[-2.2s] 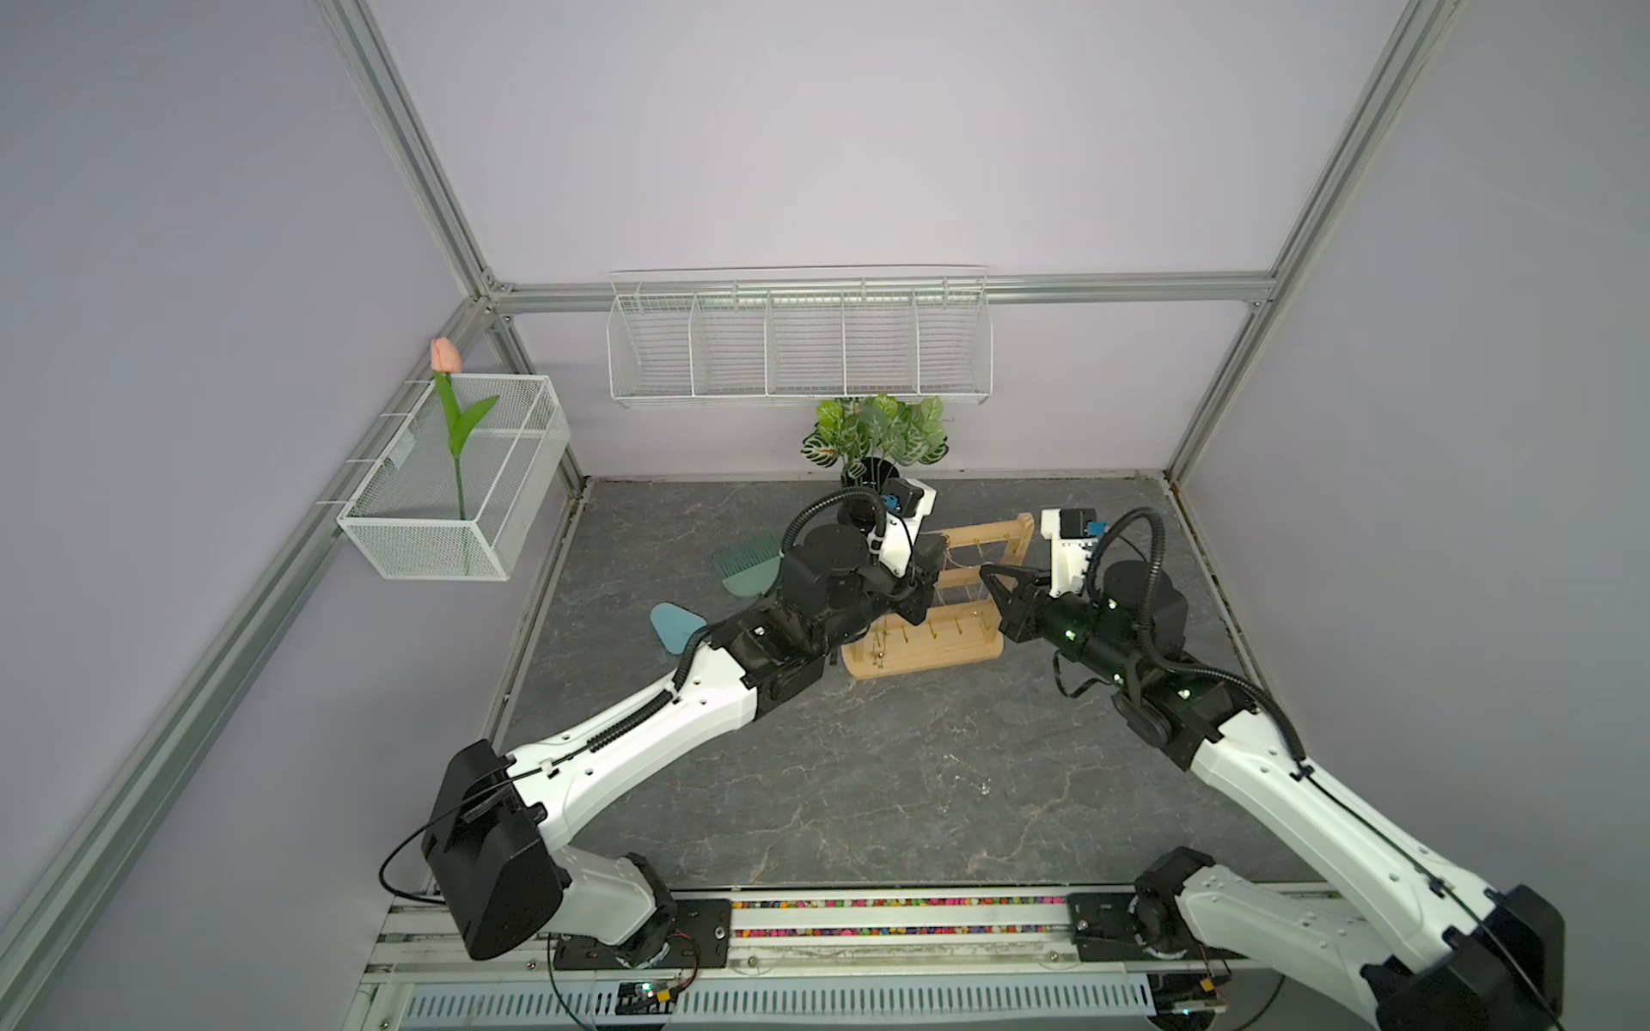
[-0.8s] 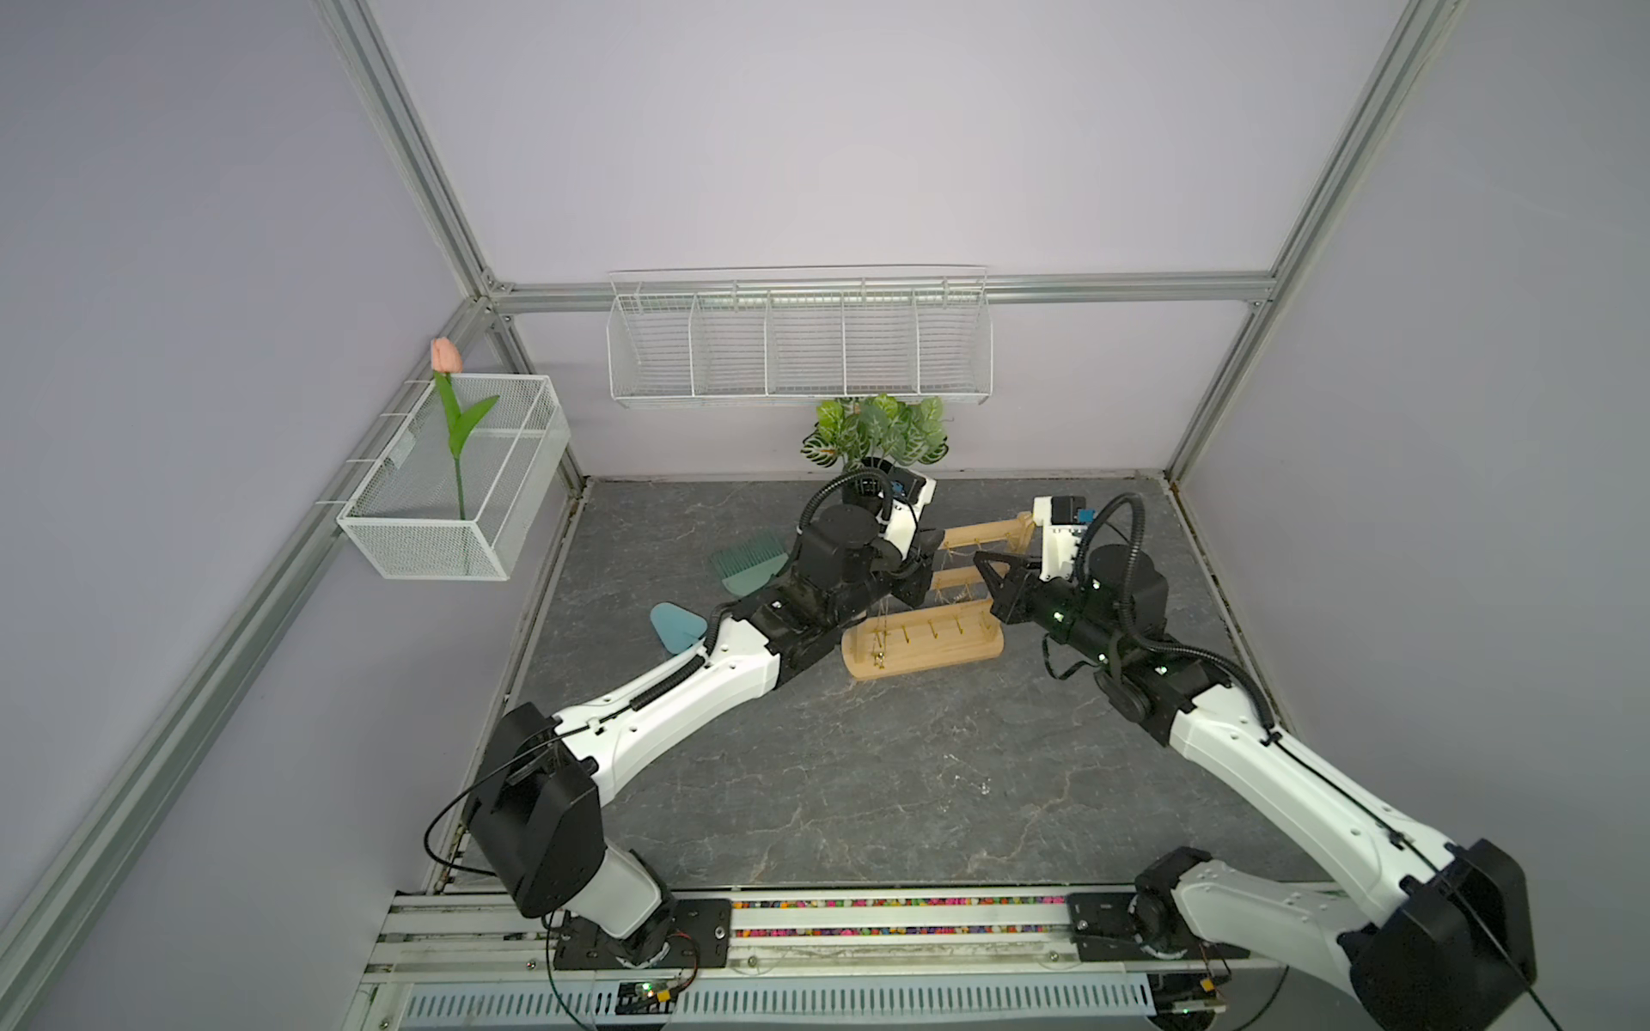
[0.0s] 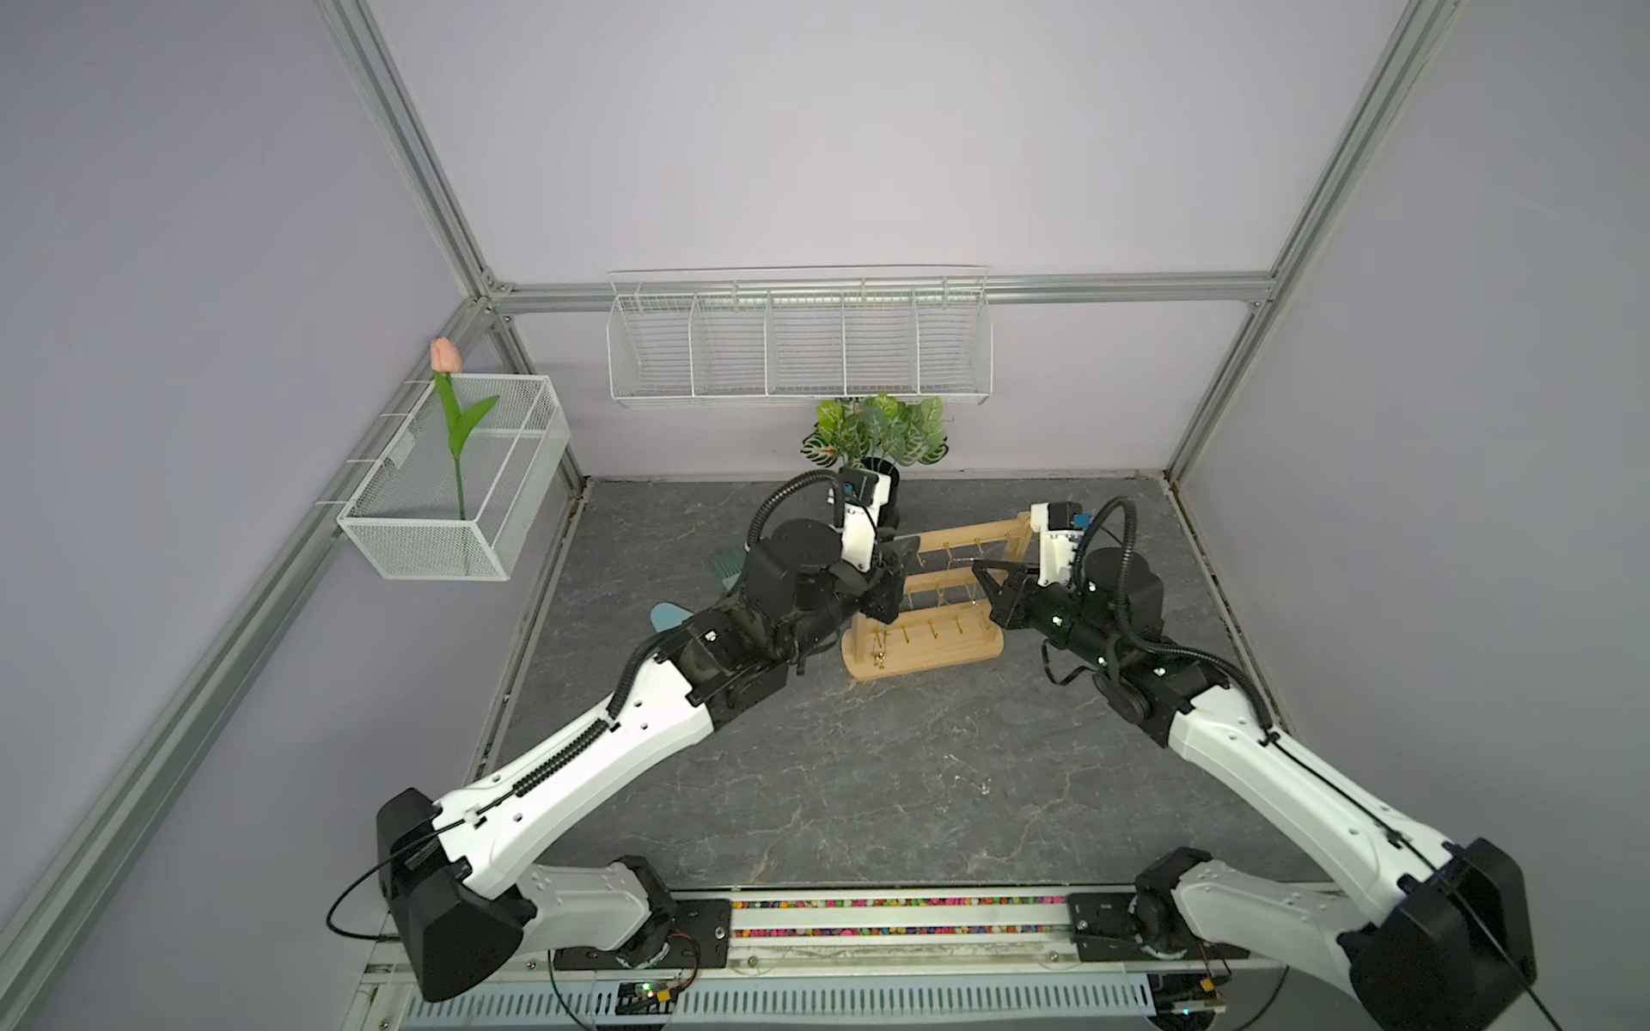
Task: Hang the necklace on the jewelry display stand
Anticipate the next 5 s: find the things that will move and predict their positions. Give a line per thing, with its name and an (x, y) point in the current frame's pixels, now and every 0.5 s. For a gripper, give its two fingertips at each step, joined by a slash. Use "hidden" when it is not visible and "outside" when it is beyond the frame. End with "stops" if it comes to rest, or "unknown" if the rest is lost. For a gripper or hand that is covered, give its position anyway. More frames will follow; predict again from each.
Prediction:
robot's left gripper: (896, 534)/(918, 543) (917, 620)/(946, 629) (928, 586)/(954, 589) (944, 580)/(950, 581) (952, 570)/(952, 570) (958, 578)/(959, 578) (941, 575)/(941, 575) (941, 565)/(942, 565) (938, 568)/(945, 568) (926, 572)/(947, 573) (902, 599)/(923, 599)
robot's right gripper: (974, 564)/(975, 564) (972, 568)/(973, 568) (970, 570)/(972, 570) (969, 571)/(971, 571) (971, 570)/(973, 570) (975, 569)/(976, 569) (968, 584)/(970, 584) (959, 590)/(960, 590) stops

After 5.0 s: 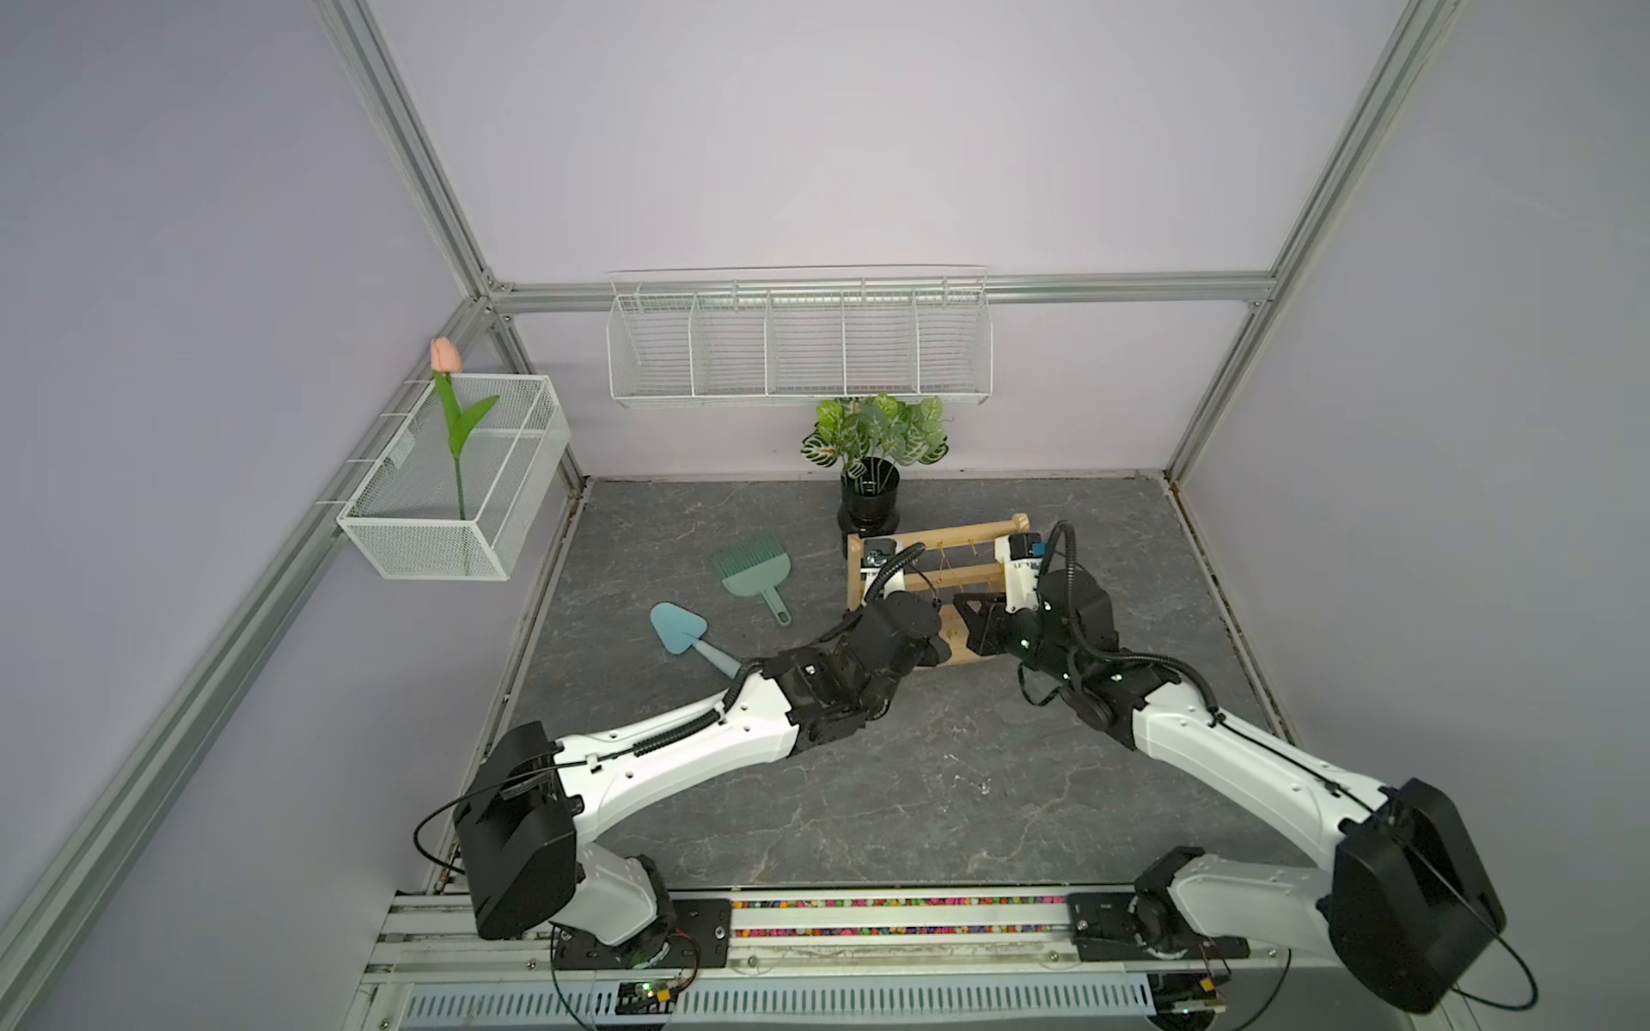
thin chain necklace: (946, 611) (946, 616) (944, 616) (941, 626) (940, 628) (945, 632) (950, 634) (953, 636) (951, 637) (942, 639) (933, 644)
robot's left gripper: (902, 599)/(923, 599) (883, 608)/(905, 607) (875, 609)/(896, 608) (889, 618)/(911, 617) (903, 634)/(928, 633) (919, 630)/(945, 628) (926, 624)/(951, 622) (941, 620)/(943, 619) (941, 616)/(941, 616) (927, 615)/(927, 615) (918, 611)/(918, 611)
robot's right gripper: (954, 599)/(955, 599) (960, 608)/(962, 608) (959, 600)/(962, 599) (955, 622)/(957, 621) (954, 622)/(957, 621) (955, 623)/(957, 622) (956, 624)/(958, 624) (957, 625)/(959, 625) (962, 622)/(964, 622) (955, 628)/(957, 627) (939, 638)/(942, 637)

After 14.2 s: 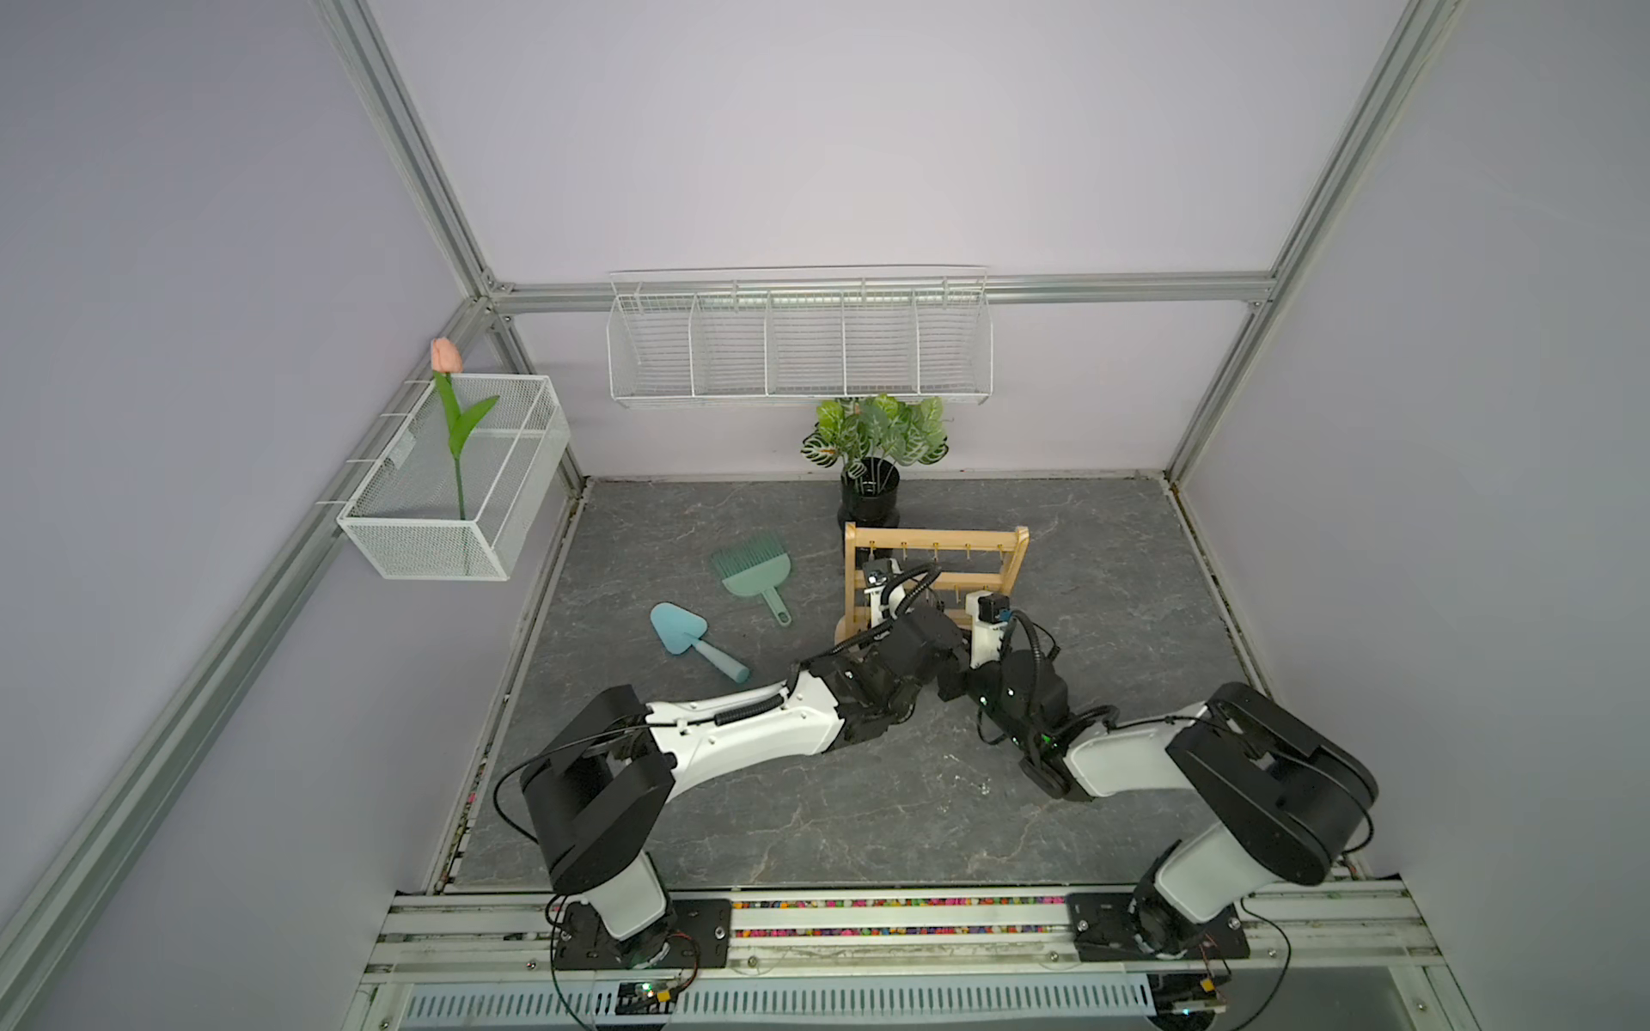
thin chain necklace: hidden hidden hidden (939, 679) (946, 708) (964, 739) hidden hidden hidden hidden (967, 776)
robot's left gripper: (903, 614)/(926, 610) (909, 617)/(937, 612) (892, 635)/(921, 630) (854, 655)/(883, 650) (865, 697)/(893, 696) (927, 731)/(951, 739) (930, 780)/(953, 792) (931, 791)/(949, 803) (939, 791)/(947, 796) (937, 790)/(938, 790) (933, 754)/(933, 754)
robot's right gripper: (926, 629)/(936, 626) (933, 630)/(945, 627) (941, 644)/(960, 638) (950, 657)/(962, 653) (960, 675)/(973, 671) (976, 742)/(989, 739) (1010, 734)/(1024, 735) (1007, 723)/(1020, 723) stops

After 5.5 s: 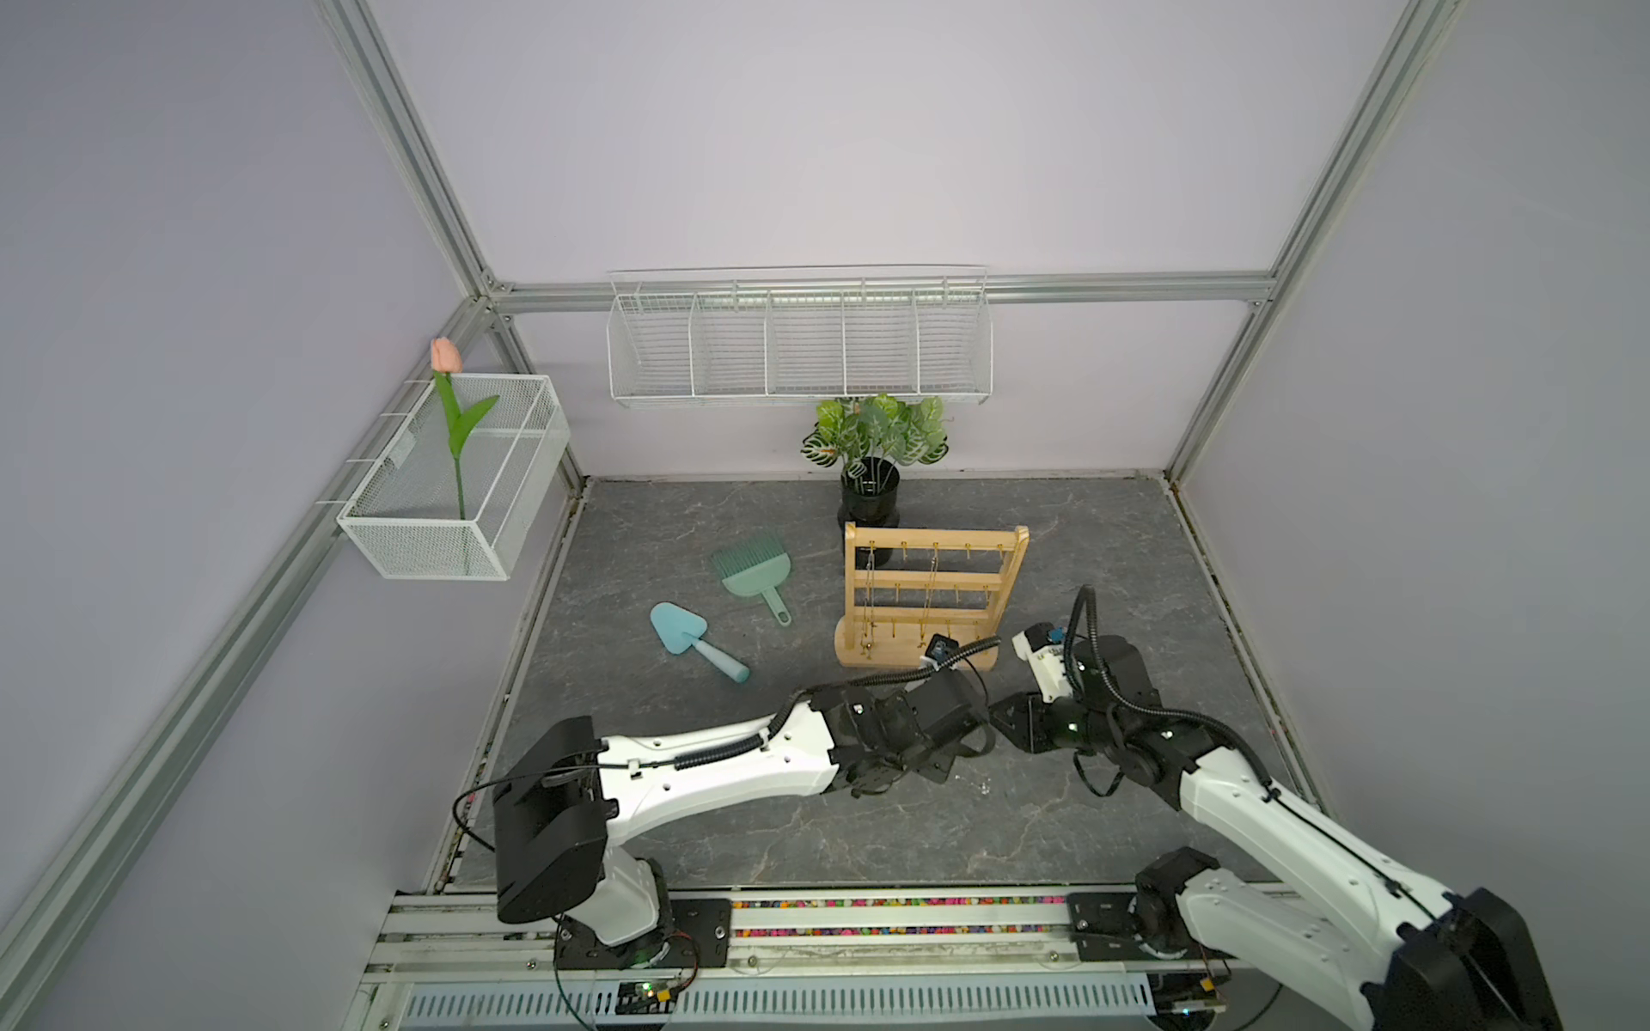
robot's left gripper: (930, 727)/(931, 728) (924, 717)/(935, 722) (913, 758)/(930, 768) (921, 756)/(932, 763) (923, 759)/(924, 760) (929, 747)/(929, 748) (933, 713)/(933, 713) (931, 697)/(932, 697) (915, 742)/(934, 751) (920, 747)/(933, 753) (930, 759)/(931, 759)

